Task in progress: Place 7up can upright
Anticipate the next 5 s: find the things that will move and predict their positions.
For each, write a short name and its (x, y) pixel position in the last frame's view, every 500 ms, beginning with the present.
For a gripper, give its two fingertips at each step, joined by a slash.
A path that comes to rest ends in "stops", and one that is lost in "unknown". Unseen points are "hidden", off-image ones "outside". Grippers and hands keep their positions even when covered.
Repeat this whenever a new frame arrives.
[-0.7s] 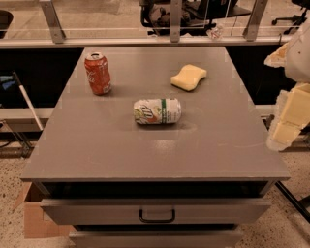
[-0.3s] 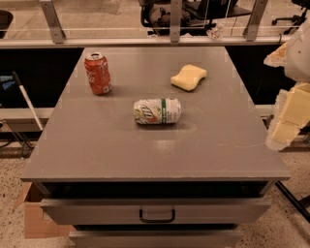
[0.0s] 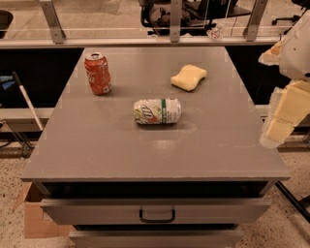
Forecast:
white and green 7up can: (157, 111) (157, 111) (157, 111) (157, 111) (157, 111) (158, 112) (159, 104) (163, 90) (163, 83) (161, 83) (163, 88)
robot gripper: (268, 144)/(276, 93) (216, 134)/(223, 89) (180, 130)/(184, 90) (158, 131)/(158, 93) (150, 133)/(150, 98) (145, 128)/(145, 102) (144, 117)/(144, 95) (146, 99)/(147, 78) (148, 87)/(152, 67) (148, 82)/(155, 62) (152, 85)/(158, 66)

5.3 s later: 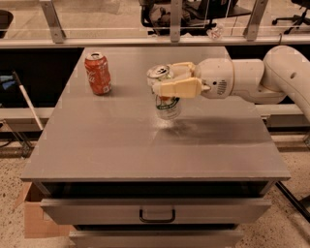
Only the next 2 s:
white and green 7up can: (164, 92) (166, 96) (168, 96) (172, 102) (177, 107)
robot gripper: (155, 89)/(161, 70) (158, 92)/(164, 75) (162, 94)/(167, 77) (171, 108)/(173, 76) (181, 122)/(180, 74)

